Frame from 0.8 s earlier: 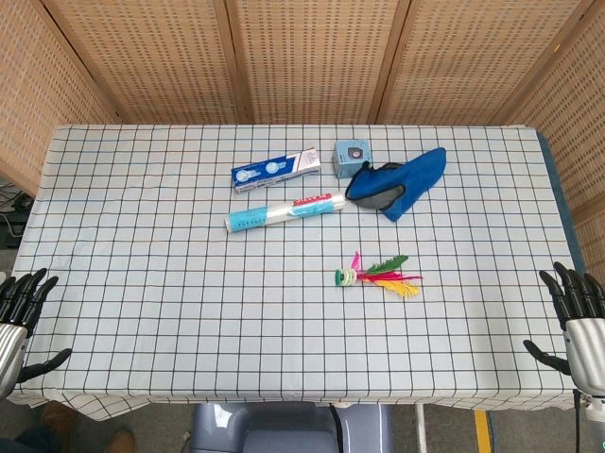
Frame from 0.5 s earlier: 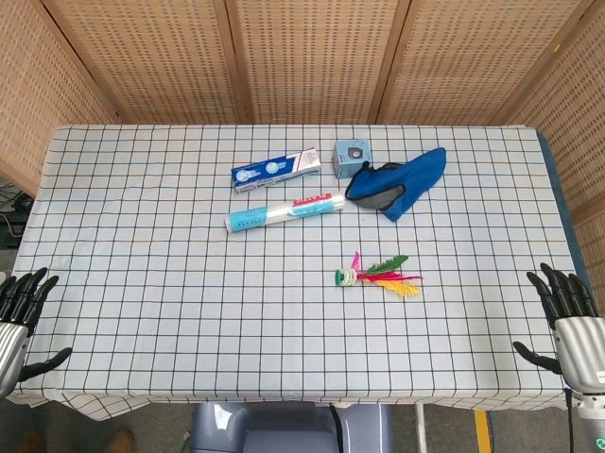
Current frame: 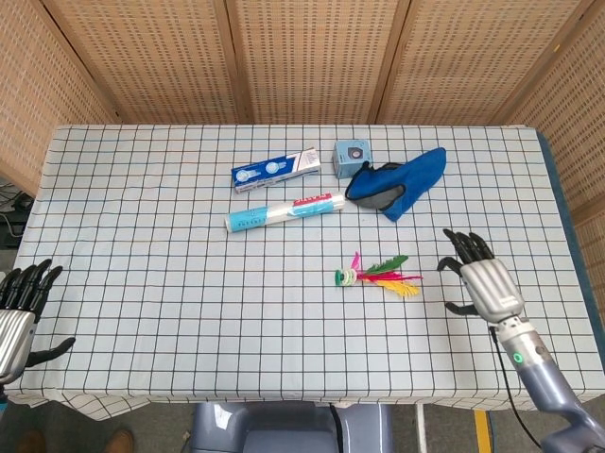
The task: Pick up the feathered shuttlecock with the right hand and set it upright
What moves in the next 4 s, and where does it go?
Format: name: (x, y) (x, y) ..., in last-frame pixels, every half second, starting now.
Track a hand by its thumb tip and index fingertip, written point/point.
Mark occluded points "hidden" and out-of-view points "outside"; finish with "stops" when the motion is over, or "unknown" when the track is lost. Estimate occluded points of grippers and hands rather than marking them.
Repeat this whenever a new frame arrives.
colorful feathered shuttlecock: (377, 277) (377, 277) (377, 277) (377, 275) (381, 271) (391, 266) (392, 266) (383, 270) (380, 269)
right robot hand: (446, 304)/(439, 269) (423, 283)/(419, 264) (419, 282)/(417, 271) (418, 278)/(416, 271) (419, 266)/(417, 260) (421, 258)/(418, 252) (409, 264)/(404, 254) (404, 274)/(394, 243) (431, 273)/(416, 207)

